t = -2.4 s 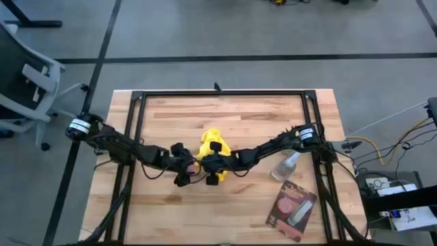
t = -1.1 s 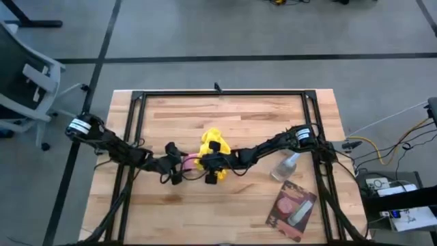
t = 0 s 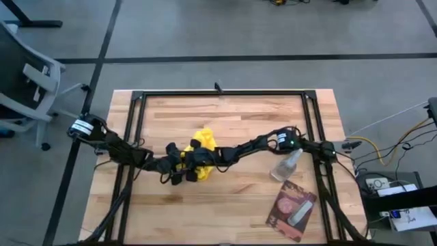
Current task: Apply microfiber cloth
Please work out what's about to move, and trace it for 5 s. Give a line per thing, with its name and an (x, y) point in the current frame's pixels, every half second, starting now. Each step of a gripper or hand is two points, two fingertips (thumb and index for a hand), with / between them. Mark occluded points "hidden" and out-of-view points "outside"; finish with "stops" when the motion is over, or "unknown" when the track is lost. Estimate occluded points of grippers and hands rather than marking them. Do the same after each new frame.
yellow microfiber cloth: (201, 153) (202, 152) (202, 152) (200, 153) (207, 152) (215, 150) (220, 147) (223, 146) (215, 149) (212, 148) (217, 147)
right gripper: (189, 157)/(189, 161) (193, 157)/(193, 160) (191, 156)/(191, 160) (191, 158)/(192, 162) (200, 159)/(200, 162) (209, 158)/(208, 161) (213, 156)/(213, 159) (215, 155)/(214, 158) (207, 157)/(206, 160) (205, 156)/(203, 159) (214, 157)/(212, 161)

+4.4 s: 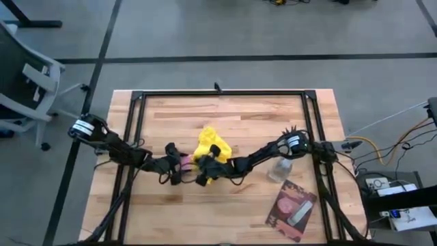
yellow microfiber cloth: (211, 148) (216, 148) (218, 147) (218, 147) (216, 147) (216, 147) (216, 147) (216, 147) (223, 142) (226, 141) (227, 141)
left gripper: (188, 155)/(191, 171) (188, 154)/(190, 171) (188, 157)/(190, 169) (189, 156)/(190, 164) (187, 147)/(188, 153) (186, 147)/(189, 151) (188, 149)/(190, 155) (189, 151)/(191, 158) stops
right gripper: (203, 156)/(201, 159) (212, 157)/(210, 161) (222, 157)/(221, 161) (227, 158)/(225, 161) (218, 159)/(216, 163) (206, 159)/(207, 167) (200, 159)/(204, 168) (198, 159)/(204, 168) (211, 147)/(211, 154) (206, 156)/(211, 165) (200, 159)/(208, 168)

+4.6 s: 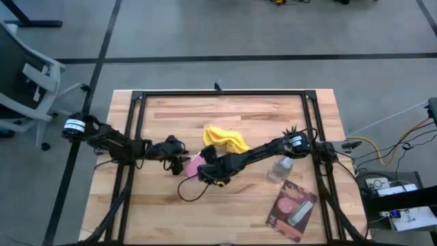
pink-cased smartphone: (197, 163) (197, 163) (196, 163) (199, 165) (206, 173) (208, 179) (208, 183) (208, 186) stops
left gripper: (189, 152)/(190, 159) (189, 152)/(190, 159) (189, 152)/(190, 160) (186, 156)/(188, 166) (188, 161)/(188, 173) (190, 165)/(190, 179) (194, 170)/(194, 184) (197, 174)/(197, 190) (203, 178)/(203, 193) stops
right gripper: (204, 159)/(211, 168) (199, 159)/(207, 168) (194, 159)/(203, 169) (196, 160)/(204, 170) (204, 168)/(208, 178) (207, 173)/(209, 184) (206, 176)/(209, 188) (206, 179)/(209, 192) (208, 180)/(211, 193) stops

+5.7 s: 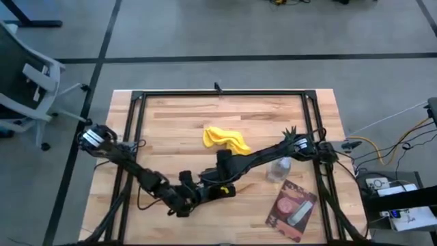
yellow microfiber cloth: (227, 141) (227, 141) (227, 141) (228, 143) (221, 167) (208, 191) (210, 188) (208, 189) (211, 186) (219, 183) (227, 181)
right gripper: (211, 177)/(214, 191) (211, 176)/(214, 189) (208, 150)/(210, 163) (212, 137)/(212, 141) (209, 168)/(209, 172) (208, 195)/(208, 199) (209, 192)/(207, 196) (205, 194)/(203, 197) (205, 191)/(203, 193) (214, 191)/(212, 194) (222, 191)/(220, 194)

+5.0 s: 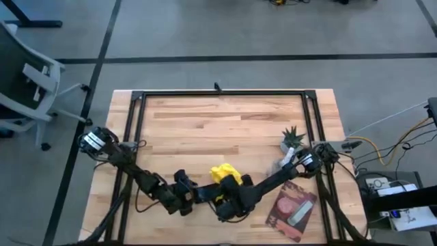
yellow microfiber cloth: (227, 181) (210, 193) (223, 192) (242, 184) (234, 151) (234, 150) stops
left gripper: (198, 184)/(197, 202) (198, 184)/(197, 202) (198, 184)/(197, 202) (198, 184)/(197, 202) (198, 184)/(197, 202) (198, 184)/(197, 202) (198, 184)/(197, 202) (197, 184)/(197, 202) (200, 180)/(200, 197) (202, 175)/(202, 192) (203, 174)/(202, 191)
right gripper: (222, 191)/(220, 194) (203, 196)/(202, 199) (217, 191)/(215, 194) (231, 180)/(229, 183) (221, 140)/(219, 143) (221, 155)/(219, 162) (222, 170)/(219, 180) (222, 185)/(218, 199) (217, 187)/(214, 200) (213, 189)/(210, 202) (209, 188)/(207, 201)

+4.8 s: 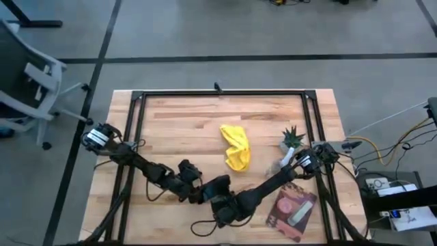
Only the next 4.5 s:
pink-cased smartphone: (208, 191) (206, 189) (203, 189) (203, 190) (200, 192) (199, 194) (198, 195) (197, 197) (197, 199) (201, 202)
grey office chair: (28, 85) (32, 80) (38, 78) (44, 81) (47, 85) (49, 90) (51, 93) (53, 96) (51, 98) (48, 99)
left gripper: (203, 174)/(202, 191) (202, 174)/(201, 191) (201, 174)/(200, 190) (195, 177)/(195, 189) (192, 184)/(193, 193) (192, 187)/(193, 196) (192, 187)/(192, 197) stops
right gripper: (210, 189)/(208, 202) (208, 188)/(206, 201) (207, 189)/(205, 201) (208, 188)/(205, 199) (203, 189)/(200, 199) (198, 189)/(195, 199) (196, 188)/(193, 197) (193, 187)/(191, 196) (193, 188)/(191, 197) (198, 187)/(195, 197)
human hand: outside outside outside (57, 31)/(63, 29) (64, 35)/(71, 33) outside outside outside outside outside

